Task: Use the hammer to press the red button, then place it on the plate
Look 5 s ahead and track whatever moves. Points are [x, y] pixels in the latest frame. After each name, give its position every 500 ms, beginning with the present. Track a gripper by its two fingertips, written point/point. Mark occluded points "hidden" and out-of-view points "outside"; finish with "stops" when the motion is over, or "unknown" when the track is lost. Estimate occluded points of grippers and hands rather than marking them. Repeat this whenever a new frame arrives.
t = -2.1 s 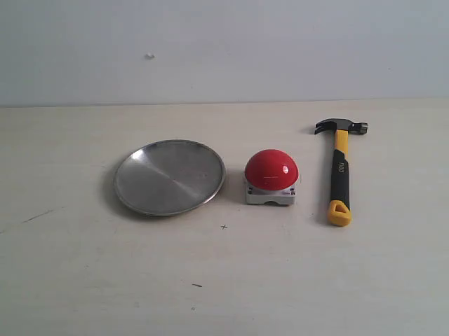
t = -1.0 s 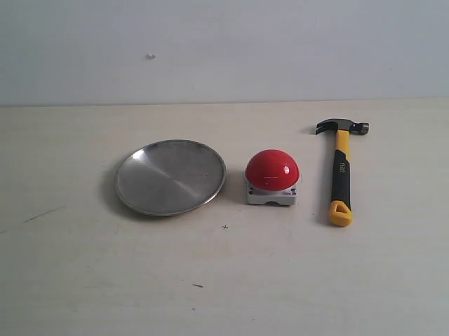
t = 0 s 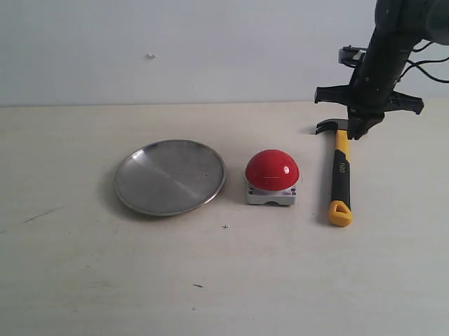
black and yellow claw hammer: [341, 170] [341, 170] [340, 170] [340, 171] [340, 171] [341, 171] [344, 168] [351, 139] [364, 74] [381, 22] [405, 5]
robot's right gripper: [348, 135]/[354, 136] [326, 133]/[352, 138] [333, 141]/[358, 146] [324, 142]/[349, 147] [331, 146]/[353, 150] [333, 148]/[353, 152] [335, 149]/[352, 151] [344, 122]/[360, 123] [352, 81]/[370, 80] [356, 9]/[377, 8] outside

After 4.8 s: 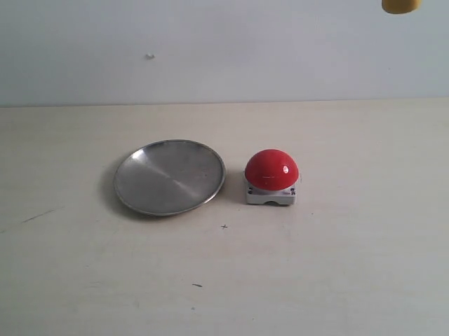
black and yellow claw hammer: [396, 1] [417, 10] [420, 110] [421, 192] [405, 182] [394, 178] [387, 177] [380, 177] [377, 178] [373, 180] [376, 177]
robot's left gripper: outside outside outside outside outside [142, 172]/[142, 160] [305, 199]/[321, 190] [364, 193]/[391, 184] [365, 190]/[394, 177] [364, 191]/[394, 178] [368, 194]/[399, 180]
robot's right gripper: outside outside [422, 29]/[447, 38] [378, 136]/[405, 137] [373, 114]/[402, 114] [344, 92]/[373, 92] [330, 97]/[357, 97] [326, 100]/[354, 99] [323, 102]/[350, 100] stops

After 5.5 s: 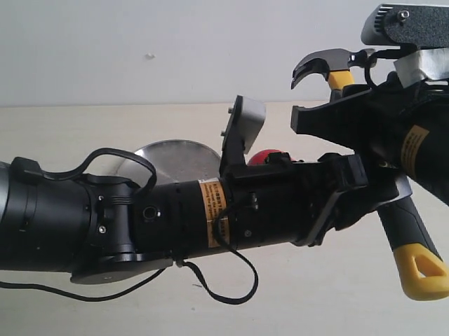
black and yellow claw hammer: [380, 174] [374, 172] [368, 170] [361, 171] [355, 171] [347, 168] [340, 162] [304, 152] [297, 153] [265, 154] [232, 155]
robot's left gripper: [384, 199]/[415, 184] [397, 213]/[431, 199] [392, 205]/[424, 190] [381, 195]/[408, 182] [378, 195]/[406, 187] [372, 202]/[400, 197] [344, 193]/[370, 189] [295, 178]/[316, 173] [285, 174]/[305, 168] [260, 162]/[278, 158] [222, 168]/[239, 164]
robot's right gripper: [330, 95]/[358, 95] [327, 90]/[355, 91] [313, 93]/[340, 93] [306, 96]/[333, 96] [305, 94]/[332, 92] [306, 99]/[333, 97] [297, 105]/[356, 100] [326, 113]/[389, 105] [356, 99]/[425, 91] [390, 165]/outside [412, 220]/outside

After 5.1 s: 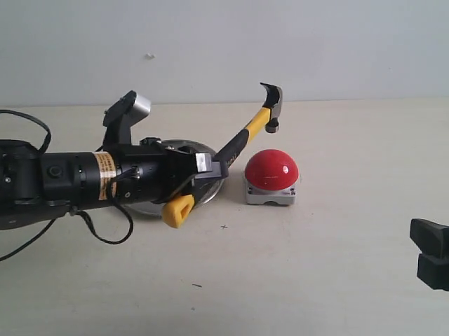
black and yellow claw hammer: [226, 155] [229, 159] [212, 165] [212, 146] [218, 155] [223, 163] [168, 148] [152, 150] [160, 153] [162, 158] [153, 158]
robot's left gripper: [215, 172]/[230, 167] [213, 185]/[226, 180] [190, 186]/[205, 185] [201, 149]/[215, 145] [204, 208]/[218, 205] [207, 177]/[218, 172] [156, 162]/[167, 155] [140, 163]/[152, 157] [151, 168]/[163, 162] [149, 170]/[161, 163] [143, 170]/[154, 163]
robot's right gripper: [413, 227]/outside [409, 244]/outside [426, 220]/[429, 220] [422, 222]/[425, 222] [422, 223]/[425, 222] [418, 226]/[421, 225] [415, 228]/[418, 227] [412, 231]/[415, 230] [412, 231]/[415, 230] [412, 231]/[415, 230] [409, 234]/[412, 233]

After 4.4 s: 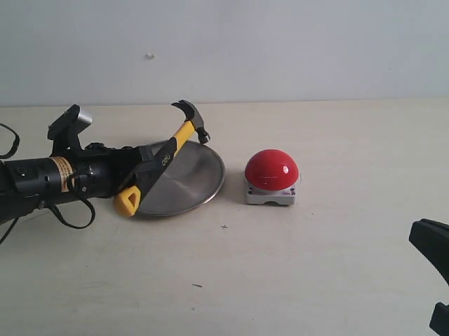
black and yellow claw hammer: [163, 158] [155, 158] [148, 162] [147, 174] [146, 181] stops
robot's left gripper: [152, 170]/[164, 163] [144, 171]/[156, 163] [140, 176]/[153, 169] [137, 185]/[151, 178] [134, 199]/[158, 189] [116, 139]/[117, 138] [24, 140]/[25, 140] outside outside outside outside
robot's right gripper: [412, 231]/[415, 230] [410, 233]/[413, 232] [409, 234]/[412, 233] [411, 232]/[414, 231] [414, 230]/[416, 229] [432, 214]/[435, 213] [445, 204]/[446, 204] [441, 211]/[442, 211] [437, 214]/[439, 213] stops

